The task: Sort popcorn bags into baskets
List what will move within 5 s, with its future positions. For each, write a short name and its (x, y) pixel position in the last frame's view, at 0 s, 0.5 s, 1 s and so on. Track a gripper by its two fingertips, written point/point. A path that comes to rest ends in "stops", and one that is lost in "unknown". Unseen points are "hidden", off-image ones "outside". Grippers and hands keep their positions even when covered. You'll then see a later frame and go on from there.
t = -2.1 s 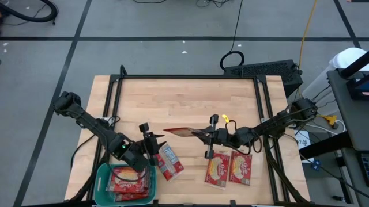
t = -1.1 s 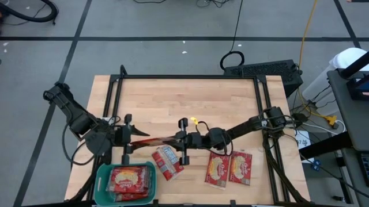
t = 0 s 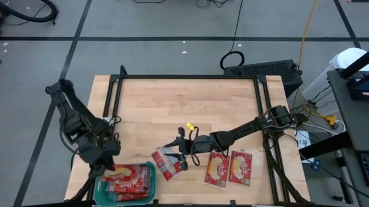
red popcorn bag: (119, 173) (122, 181) stops
robot's left gripper: (115, 170)/(115, 170) (117, 179)/(117, 180) (119, 170)/(118, 175) (121, 162)/(120, 170) (136, 167)/(135, 171) (155, 150)/(155, 153) (159, 147)/(158, 150) (161, 144)/(160, 147) stops
robot's right gripper: (164, 154)/(164, 147) (165, 157)/(164, 150) (164, 156)/(164, 150) (164, 156)/(164, 150) (167, 159)/(167, 152) (188, 152)/(190, 145) (199, 133)/(204, 127) (201, 142)/(206, 134) (198, 137)/(202, 130) (195, 145)/(199, 137) (188, 138)/(191, 132)

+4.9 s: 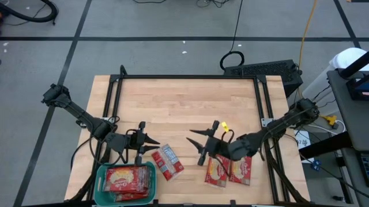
red popcorn bag: (168, 162) (168, 162) (168, 162) (168, 162) (167, 161) (166, 158) (164, 156) (165, 158) (164, 158) (163, 154) (162, 146)
robot's left gripper: (160, 144)/(160, 147) (160, 140)/(160, 143) (160, 137)/(160, 139) (160, 137)/(160, 139) (160, 137)/(160, 139) (160, 137)/(160, 139) (160, 137)/(160, 139) (160, 137)/(160, 139) (160, 135)/(161, 138) (160, 135)/(161, 138) (168, 142)/(168, 146)
robot's right gripper: (188, 137)/(190, 130) (185, 150)/(186, 143) (173, 158)/(174, 153) (179, 169)/(179, 164) (177, 170)/(177, 159) (176, 162)/(176, 160) (174, 157)/(174, 157) (178, 168)/(177, 165) (177, 173)/(175, 164) (173, 160)/(173, 159) (169, 146)/(169, 146)

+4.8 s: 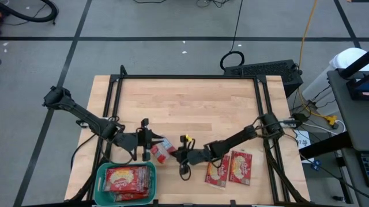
red popcorn bag: (161, 149) (162, 141) (170, 139) (170, 140) (170, 136) (169, 135) (170, 138) (166, 143) (159, 150) (153, 154) (148, 157)
robot's left gripper: (163, 138)/(164, 141) (170, 139)/(170, 148) (169, 133)/(170, 140) (169, 138)/(169, 138) (163, 130)/(163, 130) (161, 132)/(161, 132) (160, 134)/(160, 134) (158, 135)/(159, 140) (150, 125)/(150, 136) (154, 140)/(152, 152) (149, 144)/(148, 154)
robot's right gripper: (169, 154)/(169, 153) (171, 138)/(171, 138) (173, 136)/(173, 136) (176, 141)/(176, 140) (182, 147)/(184, 142) (179, 147)/(181, 138) (179, 145)/(179, 138) (178, 142)/(178, 142) (170, 151)/(170, 151) (160, 156)/(160, 156) (156, 157)/(156, 157)

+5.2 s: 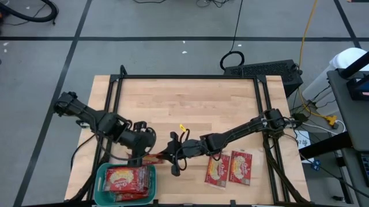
red popcorn bag: (145, 158) (145, 157) (142, 159) (128, 169) (120, 177) stops
robot's left gripper: (150, 146)/(148, 154) (151, 150)/(149, 160) (146, 156)/(146, 158) (123, 171)/(123, 172) (120, 174)/(120, 175) (119, 178)/(119, 180) (121, 170)/(120, 174) (128, 154)/(126, 164) (147, 131)/(147, 141) (159, 134)/(160, 141) (161, 133)/(162, 140)
robot's right gripper: (157, 155)/(157, 155) (156, 154)/(156, 153) (156, 155)/(156, 154) (158, 163)/(157, 156) (160, 166)/(160, 158) (160, 166)/(160, 158) (160, 165)/(160, 157) (161, 164)/(160, 157) (191, 169)/(192, 161) (213, 187)/(213, 179) (211, 182)/(212, 176)

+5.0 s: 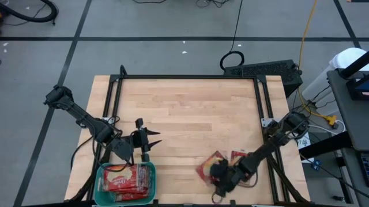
red popcorn bag: (213, 168) (210, 163) (208, 159) (206, 159) (203, 158) (202, 158) (202, 158) (197, 151) (194, 146) (191, 141) (189, 139)
robot's left gripper: (161, 133)/(162, 140) (162, 134)/(163, 141) (162, 134)/(163, 141) (162, 135)/(163, 141) (162, 134)/(163, 141) (173, 133)/(174, 140) (184, 134)/(185, 140) (186, 136)/(186, 142) (187, 147)/(185, 155) (188, 137)/(187, 149) (186, 138)/(186, 138)
robot's right gripper: (211, 182)/(212, 176) (199, 171)/(200, 165) (217, 177)/(218, 171) (218, 171)/(218, 166) (212, 169)/(212, 169) (218, 170)/(218, 166) (218, 167)/(216, 160) (207, 162)/(207, 161) (202, 155)/(202, 155) (197, 145)/(197, 145) (194, 143)/(194, 143)

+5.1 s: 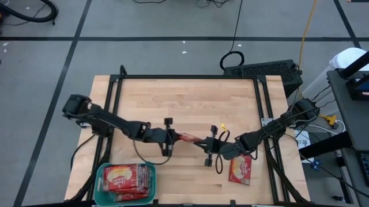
red popcorn bag: (188, 139) (160, 134) (141, 151) (129, 169) (126, 175) (128, 175) (128, 166) (132, 146) (135, 136) (137, 135) (139, 133)
robot's left gripper: (183, 137)/(183, 138) (156, 134)/(156, 135) (136, 150)/(136, 151) (120, 165)/(121, 166) (120, 169)/(121, 170) (118, 172)/(118, 173) (117, 174)/(118, 178) (125, 162)/(126, 167) (138, 132)/(139, 137) (130, 127)/(133, 129) (146, 123)/(148, 126)
robot's right gripper: (194, 143)/(194, 143) (194, 143)/(195, 140) (197, 146)/(198, 142) (197, 147)/(198, 143) (197, 147)/(198, 143) (197, 148)/(197, 144) (197, 148)/(197, 144) (196, 150)/(197, 145) (181, 134)/(182, 131) (172, 127)/(173, 124) (173, 123)/(173, 120)

